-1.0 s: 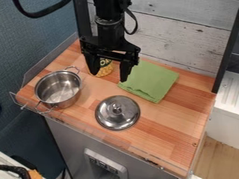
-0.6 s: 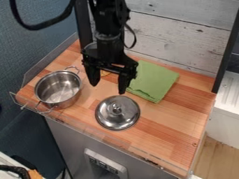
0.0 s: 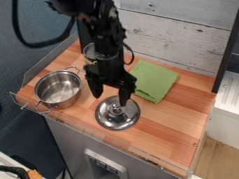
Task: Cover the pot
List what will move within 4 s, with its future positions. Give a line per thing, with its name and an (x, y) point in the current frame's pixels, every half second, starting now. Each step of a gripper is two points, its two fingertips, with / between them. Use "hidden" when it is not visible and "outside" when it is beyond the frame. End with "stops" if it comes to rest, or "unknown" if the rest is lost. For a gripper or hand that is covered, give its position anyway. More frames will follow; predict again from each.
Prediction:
round steel pot lid: (118, 113) (117, 113) (114, 115) (98, 85) (73, 78) (53, 83) (56, 87) (59, 87) (59, 87)
black robot gripper: (97, 98)/(123, 106) (104, 113)/(124, 120) (106, 112)/(118, 116) (92, 82)/(102, 84) (66, 75)/(77, 76) (47, 79)/(57, 79) (49, 84)/(59, 84) (51, 83)/(63, 83) (45, 77)/(66, 79)

